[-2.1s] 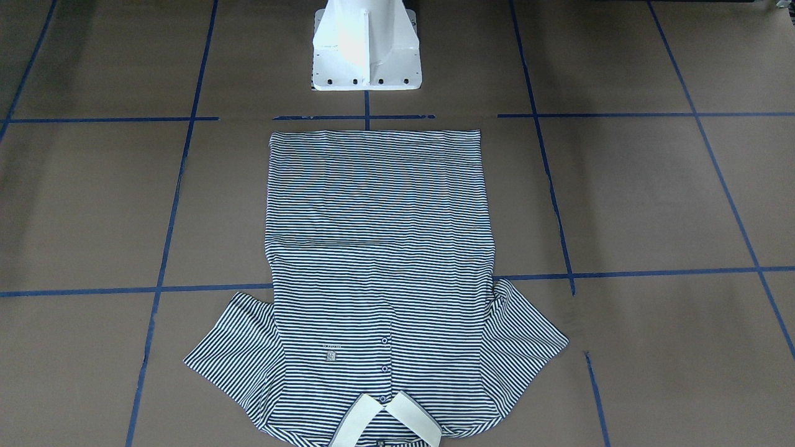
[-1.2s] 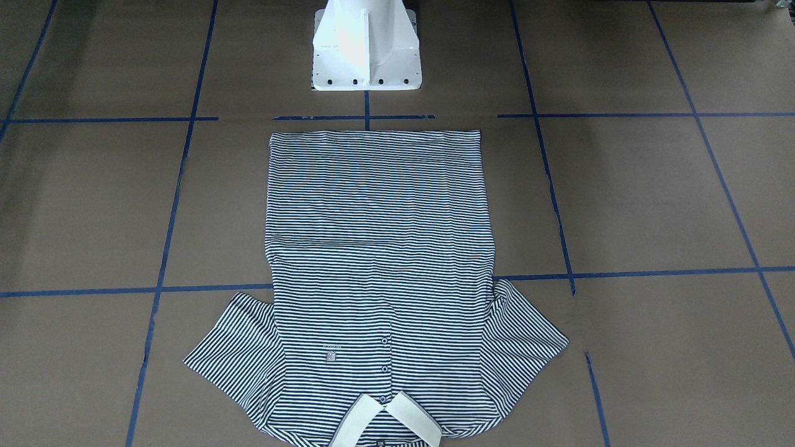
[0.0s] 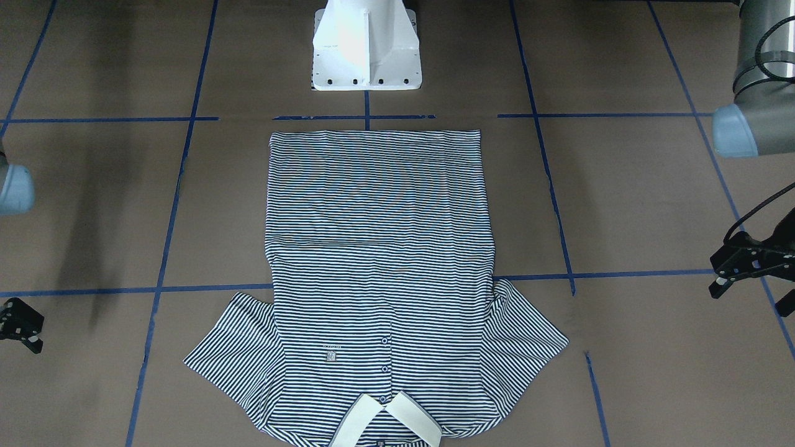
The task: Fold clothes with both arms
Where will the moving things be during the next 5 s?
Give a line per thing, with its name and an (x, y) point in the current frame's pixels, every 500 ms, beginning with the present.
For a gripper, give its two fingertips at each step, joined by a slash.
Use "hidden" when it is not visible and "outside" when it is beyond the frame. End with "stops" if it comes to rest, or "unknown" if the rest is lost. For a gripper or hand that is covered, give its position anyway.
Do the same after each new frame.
robot's right gripper: (38, 350)/outside (160, 363)/(107, 374) (209, 370)/(158, 380) (209, 364)/(160, 374) (209, 358)/(166, 367) (207, 357)/(167, 366) (205, 356)/(179, 362) (194, 358)/(192, 358) (216, 333)/(215, 333) (278, 320)/(277, 320) (317, 355)/(315, 356)

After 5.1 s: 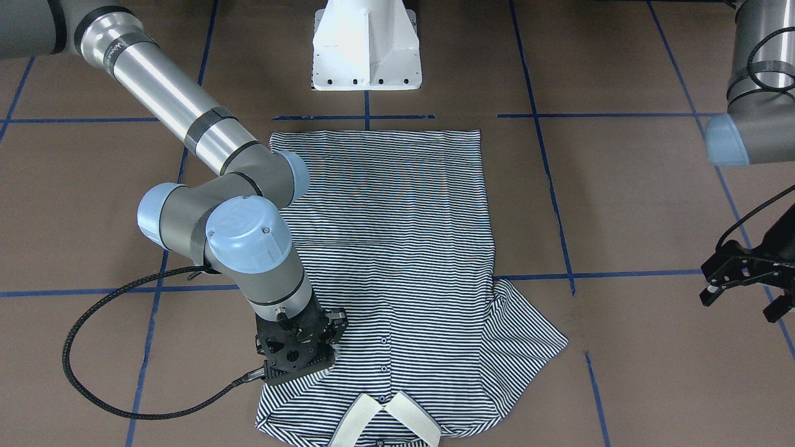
robot's left gripper: (765, 318)/(705, 303) (756, 318)/(698, 305) (667, 321)/(618, 323) (608, 334)/(564, 342) (588, 336)/(546, 344) (577, 341)/(538, 349) (565, 347)/(546, 351) (533, 341)/(532, 342) (462, 354)/(461, 354) (429, 352)/(418, 355) (445, 337)/(402, 344)
robot's right gripper: (320, 356)/(313, 359) (341, 347)/(294, 362) (321, 298)/(265, 306) (263, 274)/(206, 281) (256, 275)/(199, 282) (254, 277)/(197, 284) (257, 278)/(200, 286) (253, 278)/(197, 285) (255, 278)/(199, 286) stops

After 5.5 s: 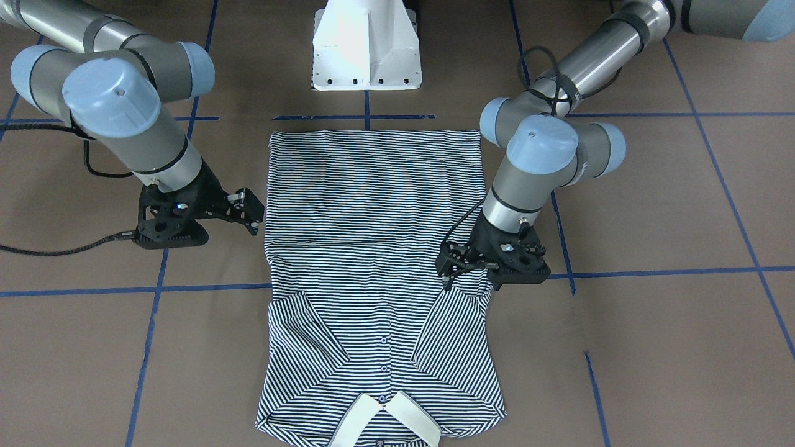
robot's left gripper: (493, 288)/(447, 287) (535, 233)/(489, 229) (540, 225)/(494, 220) (537, 225)/(492, 219) (535, 225)/(490, 220) (534, 226)/(490, 220) (533, 226)/(488, 220) (532, 226)/(487, 220) (526, 222)/(482, 218) (493, 178)/(455, 181) (483, 148)/(448, 155)
robot's right gripper: (255, 231)/(204, 234) (278, 168)/(234, 166) (291, 143)/(251, 143) (293, 143)/(254, 142) (293, 141)/(257, 141) (291, 141)/(264, 141) (285, 143)/(270, 143) (283, 144)/(273, 144) (279, 144)/(278, 144) (280, 142)/(279, 142) (287, 140)/(286, 140)

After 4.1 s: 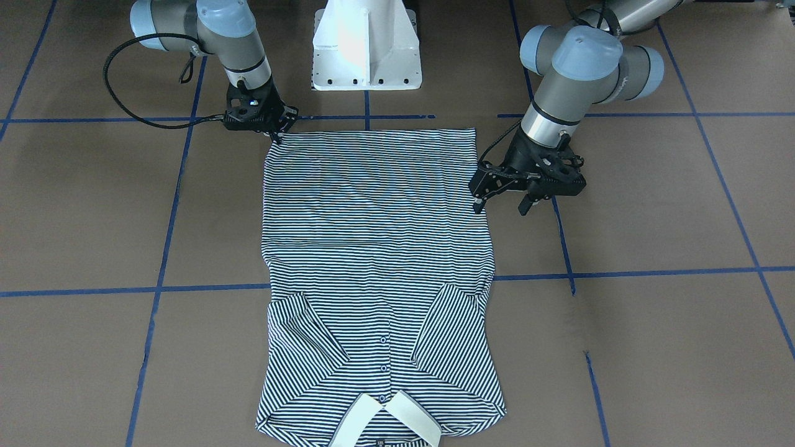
striped polo shirt: (379, 291) (379, 291) (379, 291) (379, 291) (379, 291) (379, 291) (379, 291) (379, 291) (381, 272) (384, 240) (386, 211)
robot's left gripper: (519, 214)/(477, 212) (488, 167)/(451, 172) (483, 144)/(448, 152) (485, 140)/(452, 148) (485, 138)/(454, 146) (477, 137)/(455, 143) (468, 134)/(462, 136) (464, 132)/(463, 132) (455, 114)/(454, 114) (456, 53)/(455, 53) (453, 39)/(452, 39)
robot's right gripper: (279, 143)/(278, 143) (281, 142)/(279, 142) (287, 140)/(286, 140) (287, 141)/(286, 141) (286, 142)/(285, 142) (285, 143)/(284, 143) (285, 143)/(284, 143) (287, 141)/(286, 141) (286, 123)/(285, 124) (273, 81)/(272, 81) (284, 85)/(283, 85)

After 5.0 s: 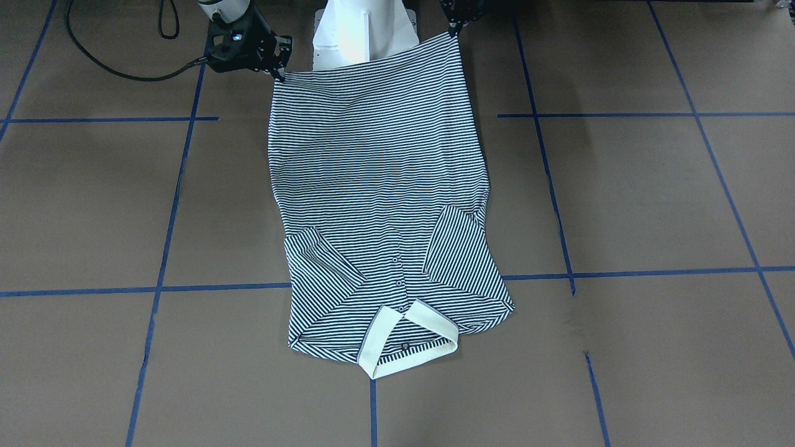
striped polo shirt: (386, 210) (386, 229) (386, 247) (389, 256) (391, 266) (393, 273) stops
robot's left gripper: (452, 37)/(452, 37) (475, 89)/(474, 89) (489, 129)/(488, 129) (520, 194)/(519, 194) (534, 246)/(533, 247) (536, 272)/(535, 272) (532, 275)/(531, 275) (537, 284)/(536, 284) (541, 291)/(540, 291) (534, 291)/(533, 291) (534, 290)/(522, 292)
robot's right gripper: (283, 81)/(282, 82) (267, 141)/(266, 141) (247, 194)/(246, 194) (265, 230)/(264, 230) (281, 300)/(279, 301) (272, 334)/(271, 334) (270, 341)/(268, 341) (275, 339)/(274, 339) (279, 336)/(278, 336) (285, 335)/(283, 335) (291, 332)/(283, 333)

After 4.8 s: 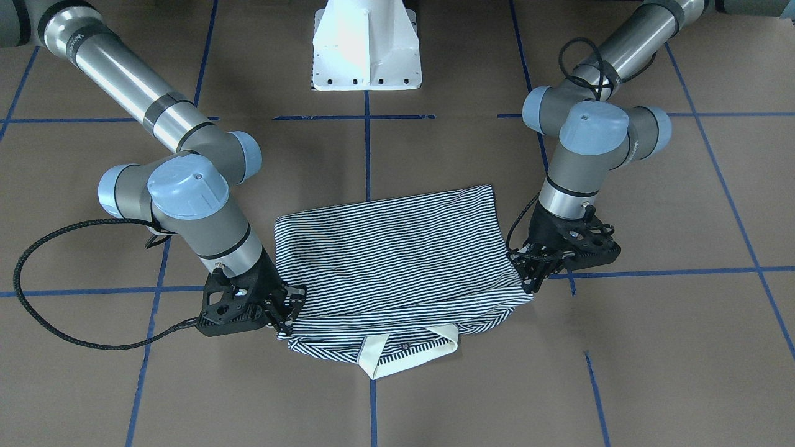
striped polo shirt: (393, 273) (393, 273) (393, 273) (393, 273) (392, 273) (392, 273) (391, 273) (373, 260) (349, 237) (325, 211) (311, 195)
robot's left gripper: (530, 291)/(528, 291) (545, 284)/(511, 290) (532, 261)/(490, 265) (527, 256)/(486, 260) (527, 255)/(485, 259) (526, 255)/(484, 259) (523, 254)/(481, 257) (522, 253)/(480, 255) (522, 252)/(480, 254) (512, 244)/(470, 245) (473, 203)/(434, 207)
robot's right gripper: (289, 333)/(287, 333) (303, 327)/(270, 332) (293, 271)/(248, 274) (303, 237)/(260, 236) (304, 236)/(265, 234) (292, 234)/(287, 234) (289, 231)/(289, 231) (276, 208)/(276, 208) (252, 147)/(251, 147) (241, 112)/(239, 112) (263, 111)/(233, 110)

